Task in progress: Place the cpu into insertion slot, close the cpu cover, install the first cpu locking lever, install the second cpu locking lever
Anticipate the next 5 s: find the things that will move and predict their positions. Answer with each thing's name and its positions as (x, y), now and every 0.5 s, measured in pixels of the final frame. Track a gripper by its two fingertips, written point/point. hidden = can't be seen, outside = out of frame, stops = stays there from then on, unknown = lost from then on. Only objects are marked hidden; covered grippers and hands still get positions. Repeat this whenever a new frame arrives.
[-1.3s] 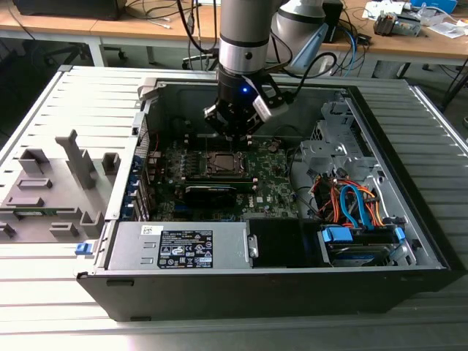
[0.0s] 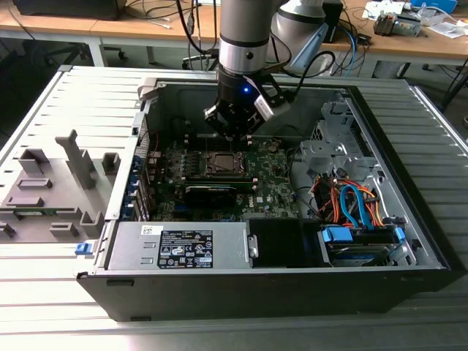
gripper: (235, 149)/(234, 149) (235, 149)/(234, 149) (235, 149)/(234, 149) (234, 148)/(234, 148) (234, 148)/(234, 148) (234, 147)/(234, 147) (234, 147)/(234, 147) (234, 147)/(234, 147) (234, 147)/(234, 147) (231, 147)/(231, 147) (225, 146)/(225, 146)

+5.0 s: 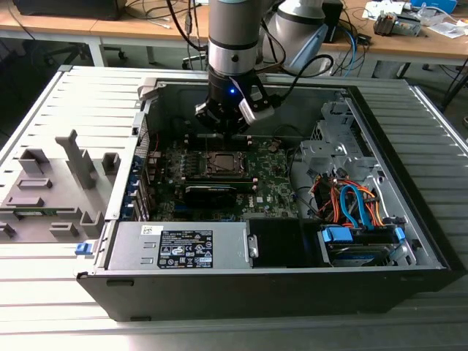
metal CPU locking lever: (206, 144) (206, 144) (206, 144) (206, 144) (206, 144) (206, 144) (207, 144) (212, 144) (218, 145) stops
gripper: (225, 146)/(225, 146) (218, 145)/(218, 145) (211, 145)/(211, 145) (203, 144)/(203, 144) (201, 142)/(201, 142) (201, 137)/(201, 137) (202, 136)/(201, 136) (207, 136)/(207, 136) (208, 137)/(208, 137) (209, 139)/(209, 139) (210, 141)/(209, 141)

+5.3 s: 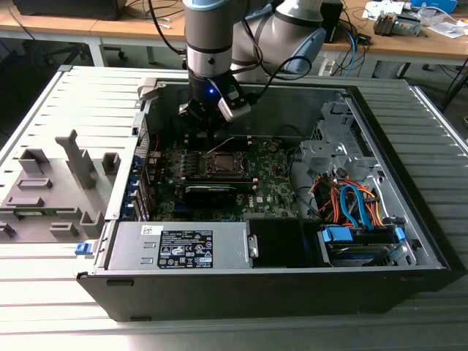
gripper: (210, 143)/(210, 143) (212, 145)/(212, 145) (212, 146)/(212, 146) (212, 148)/(212, 148) (214, 148)/(213, 148) (216, 149)/(215, 149) (217, 150)/(217, 150) (218, 150)/(218, 150) (220, 151)/(220, 151) stops

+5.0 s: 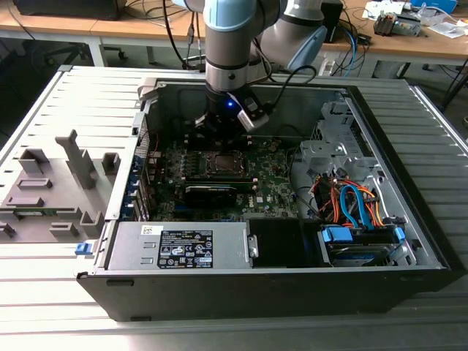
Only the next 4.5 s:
gripper: (224, 152)/(223, 152) (225, 152)/(225, 152) (226, 152)/(225, 152) (226, 153)/(225, 153) (228, 153)/(228, 153) (233, 153)/(233, 153) (235, 153)/(235, 153) (235, 152)/(235, 152) (235, 149)/(235, 149) (234, 149)/(233, 149)

